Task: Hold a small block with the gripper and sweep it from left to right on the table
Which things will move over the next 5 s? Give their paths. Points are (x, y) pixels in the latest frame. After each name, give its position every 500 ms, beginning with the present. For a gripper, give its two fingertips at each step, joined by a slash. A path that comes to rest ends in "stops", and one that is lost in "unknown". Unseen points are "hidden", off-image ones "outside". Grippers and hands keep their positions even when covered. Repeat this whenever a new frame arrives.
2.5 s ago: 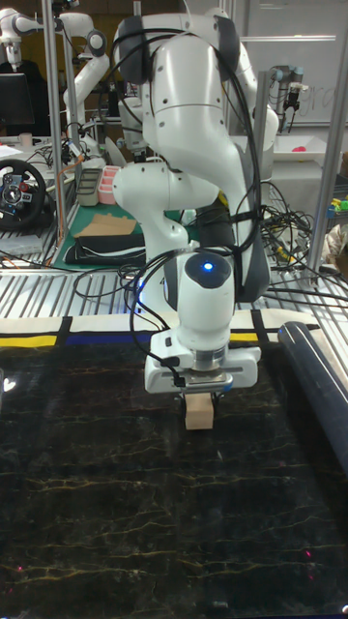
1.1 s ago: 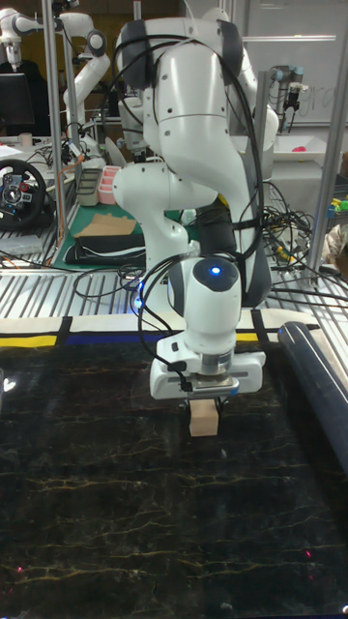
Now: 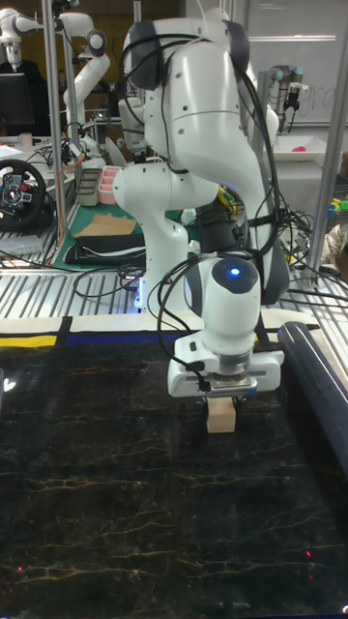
small wooden block: (221, 414) (218, 418) (214, 421) (213, 422) (218, 422) (224, 421) (234, 418) (246, 415) (243, 416) (229, 420) (215, 424)
robot gripper: (206, 422)/(237, 420) (202, 424)/(234, 423) (199, 427)/(230, 425) (197, 429)/(229, 427) (203, 429)/(234, 427) (208, 428)/(239, 426) (218, 425)/(250, 424) (230, 422)/(262, 421) (227, 423)/(258, 422) (213, 427)/(245, 425) (199, 431)/(231, 429)

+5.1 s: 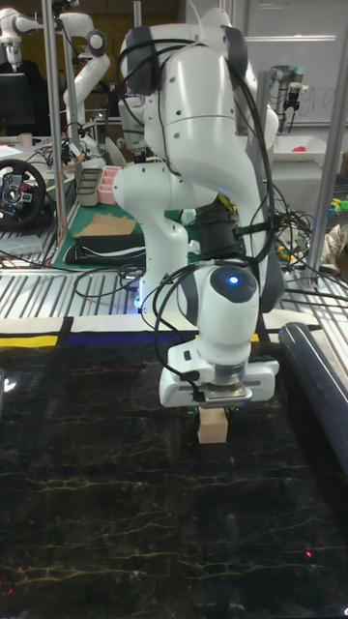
small wooden block: (213, 425) (216, 423) (220, 421) (225, 419) (225, 416) (226, 412) (226, 408) stops
robot gripper: (196, 431)/(228, 430) (200, 430)/(232, 428) (205, 428)/(236, 426) (209, 426)/(241, 424) (210, 423)/(241, 421) (210, 419)/(242, 417) (211, 415)/(242, 413) stops

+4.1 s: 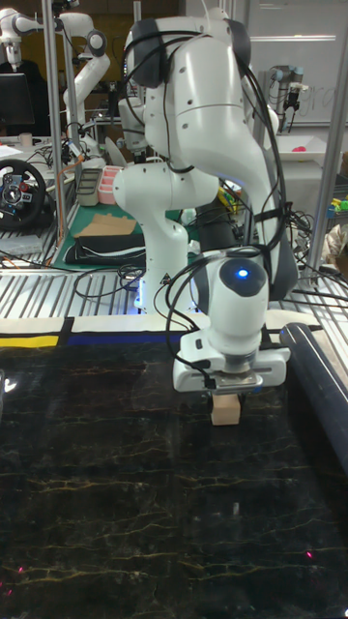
robot gripper: (210, 414)/(241, 412) (210, 414)/(241, 412) (208, 413)/(242, 411) (203, 412)/(245, 410) (198, 411)/(248, 408) (198, 405)/(240, 403) (198, 400)/(233, 397) (198, 394)/(225, 392) (198, 388)/(217, 387) (197, 382)/(210, 382) (197, 377)/(203, 377)

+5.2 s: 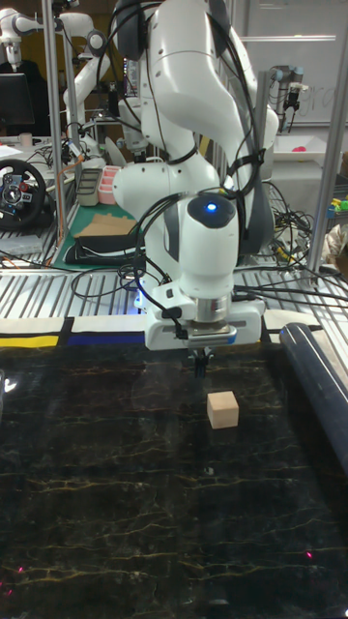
robot gripper: (197, 377)/(203, 377) (194, 373)/(200, 373) (189, 372)/(195, 372) (185, 373)/(192, 373) (176, 372)/(183, 372) (154, 372)/(161, 372) (136, 368)/(142, 368) (124, 358)/(130, 358) (111, 347)/(118, 347) (112, 347)/(119, 347) (118, 349)/(125, 349)

